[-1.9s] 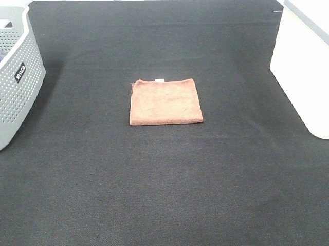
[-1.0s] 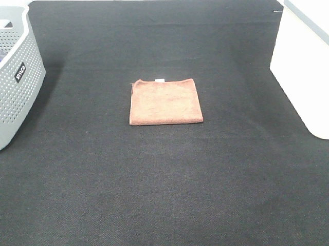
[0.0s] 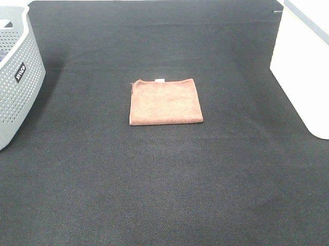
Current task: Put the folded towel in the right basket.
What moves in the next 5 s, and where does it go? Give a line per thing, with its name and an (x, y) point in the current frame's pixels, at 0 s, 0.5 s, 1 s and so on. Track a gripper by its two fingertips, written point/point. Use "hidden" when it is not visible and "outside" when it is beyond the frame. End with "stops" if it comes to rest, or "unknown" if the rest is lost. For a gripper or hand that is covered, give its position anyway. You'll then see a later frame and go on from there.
black robot gripper: outside outside outside outside outside outside (265, 39)/(308, 47) (232, 59)/(270, 67) (200, 78)/(232, 86) (177, 95)/(206, 103) (181, 98)/(207, 104)

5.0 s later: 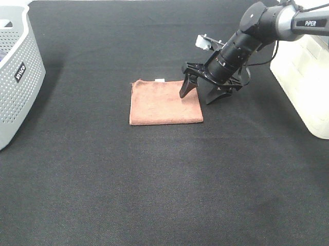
folded orange towel: (166, 102) (163, 102) (173, 94) (207, 60) (246, 14) (314, 13) hidden hidden hidden hidden hidden
black robot gripper: (181, 98)/(207, 104) (180, 104)/(186, 102) (184, 83)/(189, 81) (205, 45)/(208, 44) outside outside outside outside outside outside outside

